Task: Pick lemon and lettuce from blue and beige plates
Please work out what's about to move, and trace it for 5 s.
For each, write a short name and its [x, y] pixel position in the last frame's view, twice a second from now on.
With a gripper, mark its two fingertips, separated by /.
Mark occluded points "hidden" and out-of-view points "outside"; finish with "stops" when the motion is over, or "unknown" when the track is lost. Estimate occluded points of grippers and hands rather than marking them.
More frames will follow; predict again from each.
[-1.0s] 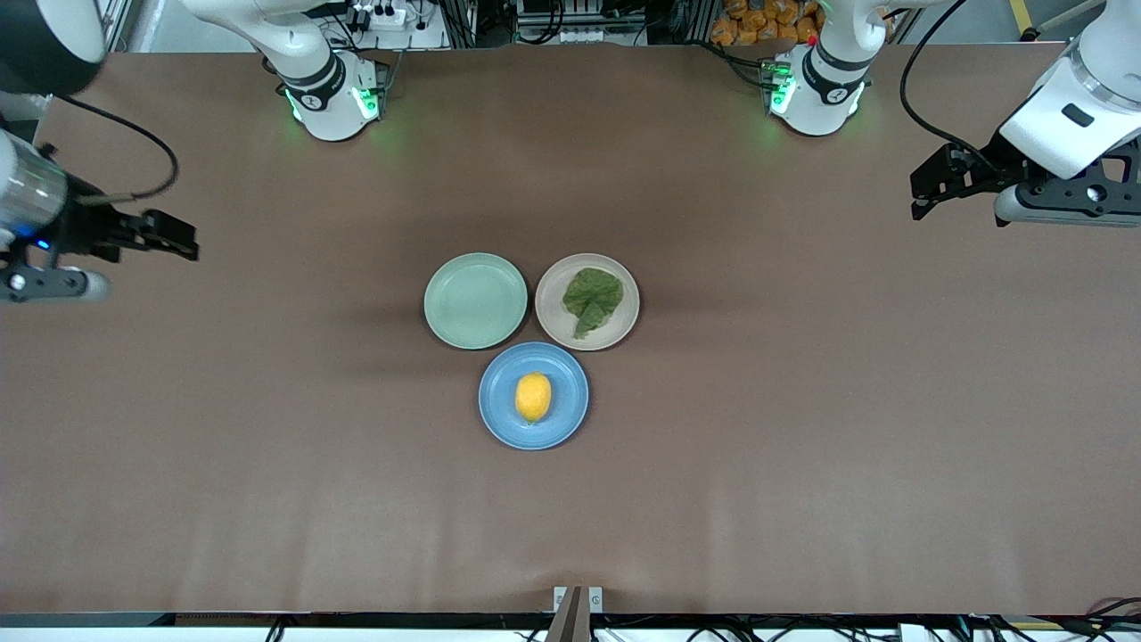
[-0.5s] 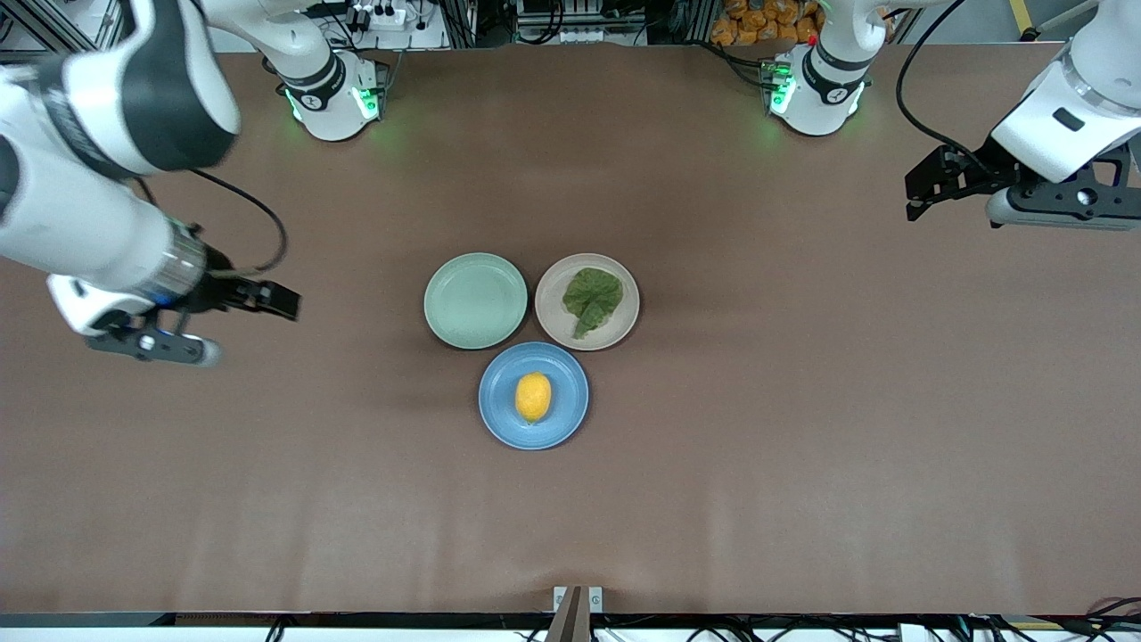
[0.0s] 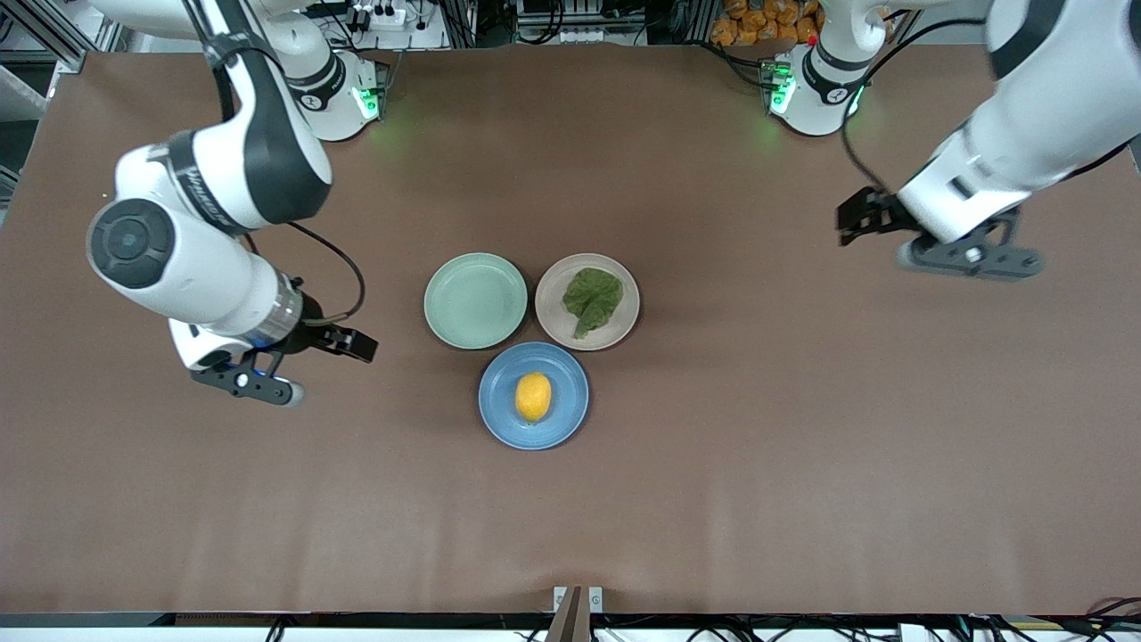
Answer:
yellow lemon: [533, 396] [533, 396] [533, 396] [533, 396] [533, 396] [533, 396] [533, 396] [531, 401] [531, 401] [526, 408] [488, 405]
robot's left gripper: [845, 242]/[914, 250] [729, 282]/[791, 287] [640, 298]/[695, 300] [600, 289]/[649, 287] [575, 287]/[621, 285] [570, 289]/[614, 289] [569, 294]/[609, 293] [580, 297]/[593, 296] [591, 298]/[593, 298] [630, 311]/[632, 311] [689, 345]/[690, 344]
robot's right gripper: [312, 340]/[368, 355] [312, 351]/[369, 362] [266, 337]/[325, 343] [307, 337]/[364, 346] [364, 361]/[415, 377] [433, 382]/[479, 402] [490, 383]/[533, 402] [509, 386]/[550, 403] [518, 385]/[556, 399] [518, 395]/[547, 406] [480, 384]/[511, 397]

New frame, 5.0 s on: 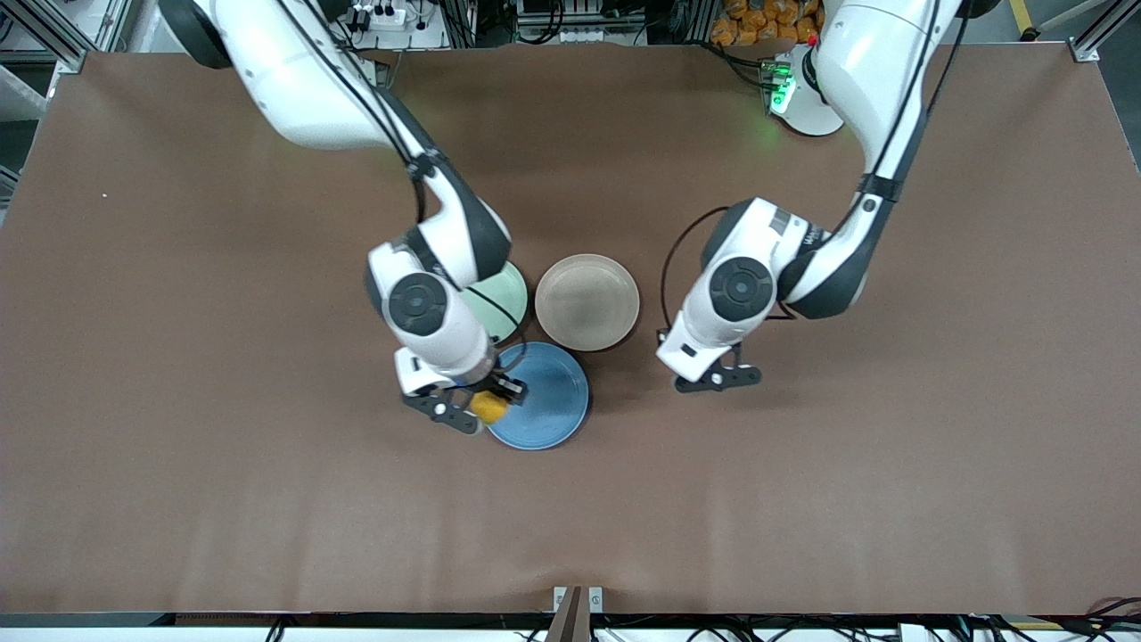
yellow lemon: [488, 405] [371, 370] [269, 342] [225, 342] [255, 357] [265, 366] stops
green lettuce leaf: hidden [773, 398] [827, 407] stops
robot's left gripper: [689, 345]/[690, 344] [762, 374]/[764, 373] [816, 386]/[828, 386] [800, 384]/[848, 382] [823, 334]/[877, 330] [845, 293]/[902, 287] [871, 290]/[937, 287] [897, 237]/[970, 237] [894, 224]/[969, 225] [889, 215]/[964, 218] [890, 215]/[965, 217]
robot's right gripper: [480, 384]/[511, 397] [359, 352]/[396, 357] [254, 329]/[292, 325] [212, 333]/[248, 326] [243, 351]/[276, 345] [255, 362]/[286, 358] [233, 360]/[281, 352] [174, 328]/[229, 318] [116, 254]/[182, 247] [62, 228]/[134, 225] [38, 219]/[112, 218]

